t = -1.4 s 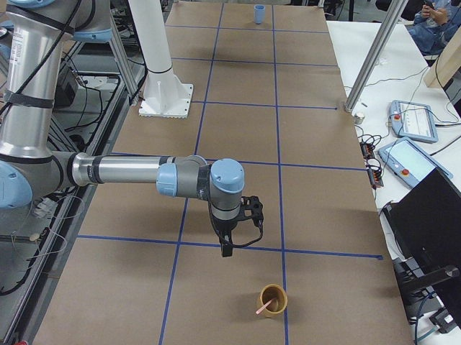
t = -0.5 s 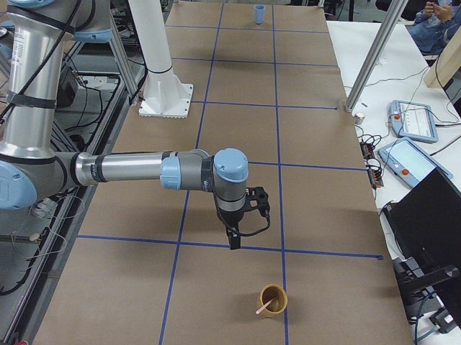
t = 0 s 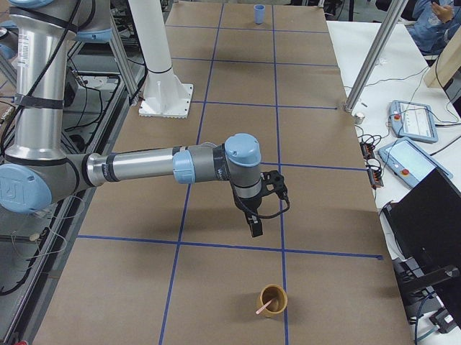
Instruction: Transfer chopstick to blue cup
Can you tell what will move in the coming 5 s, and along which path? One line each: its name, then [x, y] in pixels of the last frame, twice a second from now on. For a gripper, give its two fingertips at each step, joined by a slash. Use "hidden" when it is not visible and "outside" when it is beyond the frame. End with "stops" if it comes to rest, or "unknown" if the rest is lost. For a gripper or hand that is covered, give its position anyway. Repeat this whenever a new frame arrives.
blue cup: [259, 14] [259, 14] [259, 14] [259, 14] [259, 14] [259, 14] [258, 14] [259, 17] [266, 26] [273, 36] [274, 51]
left gripper: outside outside outside outside outside [256, 14]/[256, 10] [256, 15]/[256, 11] [258, 17]/[258, 15] [265, 27]/[265, 24] [271, 36]/[271, 33] [273, 51]/[273, 48]
right gripper: [257, 236]/[256, 220] [261, 221]/[260, 206] [265, 206]/[263, 192] [269, 192]/[267, 178] [268, 193]/[266, 179] [267, 194]/[266, 180] stops

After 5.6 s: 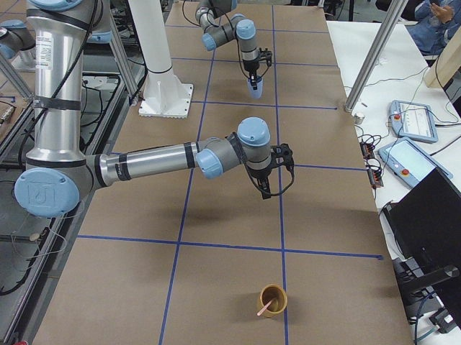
blue cup: [255, 87] [250, 94] stops
right gripper: [267, 198]/[265, 185] [267, 198]/[265, 185] [267, 198]/[265, 185] [267, 198]/[266, 185] [267, 210]/[265, 196] [265, 233]/[264, 218] [264, 257]/[263, 241] [268, 282]/[261, 263] [276, 306]/[256, 284] [275, 316]/[254, 297] [267, 317]/[254, 304]

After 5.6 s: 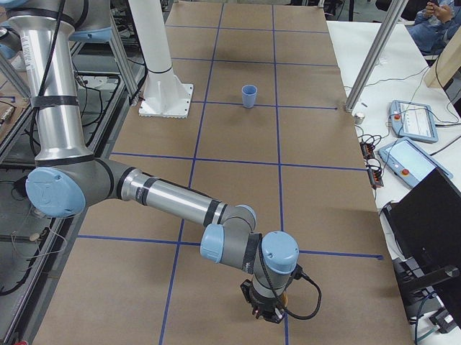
pink chopstick: [266, 307] [267, 304] [268, 301] [269, 297] [278, 254] [287, 210] [296, 167] [286, 124] [274, 92] [261, 82] [253, 81]
right gripper: [259, 317]/[254, 312] [257, 315]/[252, 310] [256, 312]/[251, 307] [254, 309]/[250, 304] [269, 264]/[264, 260] [283, 219]/[279, 216] [296, 174]/[292, 173] [286, 129]/[282, 128] [273, 94]/[269, 93] [258, 81]/[255, 80] [251, 78]/[248, 78]

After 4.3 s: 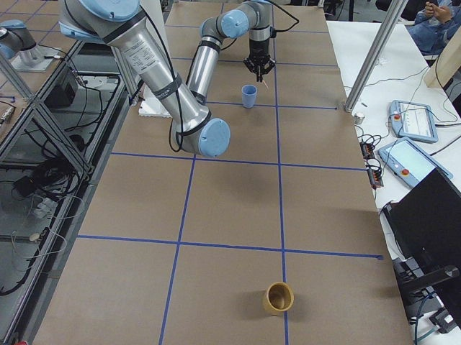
pink chopstick: [264, 82] [256, 82] [248, 81] [245, 84] [244, 86] [244, 88] stops
right gripper: [261, 82]/[258, 81] [253, 79]/[250, 79] [246, 77]/[243, 77] [243, 79]/[240, 79] [244, 78]/[238, 77] [248, 73]/[236, 72] [253, 68]/[235, 67] [277, 76]/[257, 73] [303, 92]/[282, 88] [298, 142]/[283, 134] [293, 191]/[284, 180]

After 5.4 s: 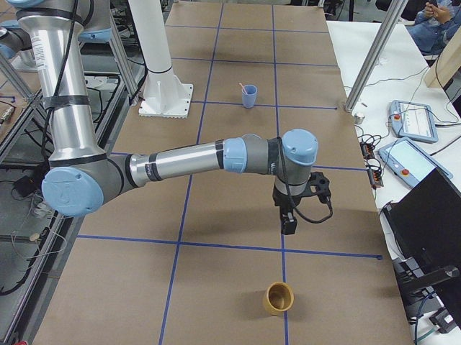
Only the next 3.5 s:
right gripper: [289, 234]/[285, 219] [275, 244]/[276, 229] [267, 250]/[269, 234] [263, 252]/[264, 236] [258, 254]/[260, 238] stops

